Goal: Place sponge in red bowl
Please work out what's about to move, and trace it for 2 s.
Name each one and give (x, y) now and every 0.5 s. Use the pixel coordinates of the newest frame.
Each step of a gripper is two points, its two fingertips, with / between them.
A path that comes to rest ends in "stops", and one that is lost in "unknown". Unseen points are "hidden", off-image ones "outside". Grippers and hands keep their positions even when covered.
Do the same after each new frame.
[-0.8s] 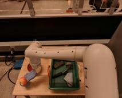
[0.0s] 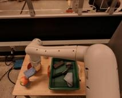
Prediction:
blue sponge: (30, 72) (29, 70) (29, 67) (31, 64) (32, 61)
robot's right gripper: (34, 71)/(33, 70) (34, 69)/(33, 68) (34, 66)/(31, 64) (39, 66)/(31, 57) (40, 65)/(32, 55)

